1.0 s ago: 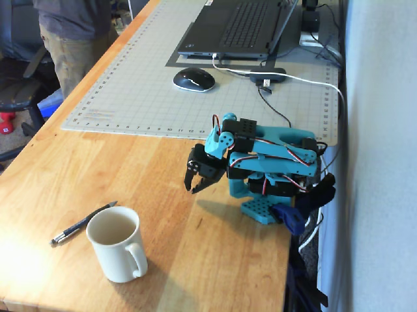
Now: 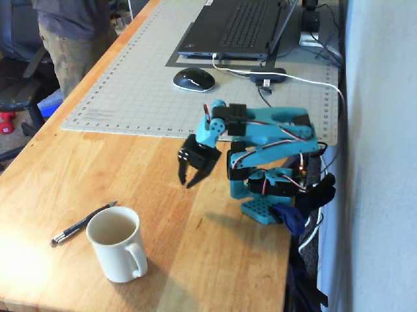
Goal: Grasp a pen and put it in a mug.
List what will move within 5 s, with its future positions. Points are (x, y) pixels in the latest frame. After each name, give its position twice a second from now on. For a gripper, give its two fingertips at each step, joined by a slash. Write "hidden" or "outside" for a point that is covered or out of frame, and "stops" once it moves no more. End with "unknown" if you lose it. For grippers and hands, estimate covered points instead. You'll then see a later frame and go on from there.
blue pen with silver ends: (84, 222) (84, 222) (84, 222) (84, 223) (85, 225) (74, 203) (56, 168) (59, 149) (68, 175) (78, 177) (107, 197)
gripper: (186, 189)/(185, 188) (130, 188)/(125, 180) (92, 215)/(91, 202) (91, 227)/(92, 214) (92, 227)/(92, 222) (74, 206)/(74, 202) (58, 166)/(54, 161) (56, 140)/(53, 139) (61, 168)/(60, 171) (71, 170)/(71, 173) (100, 194)/(100, 197)

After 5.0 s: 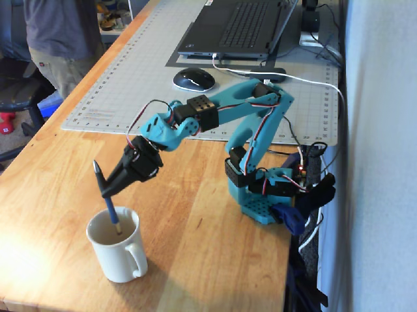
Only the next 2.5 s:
blue pen with silver ends: (107, 197) (106, 212) (106, 227) (105, 242) (113, 228) (105, 242)
gripper: (100, 194)/(100, 197) (105, 192)/(106, 199) (107, 161)/(102, 157) (132, 169)/(128, 165) (170, 184)/(166, 181) (188, 198)/(184, 196)

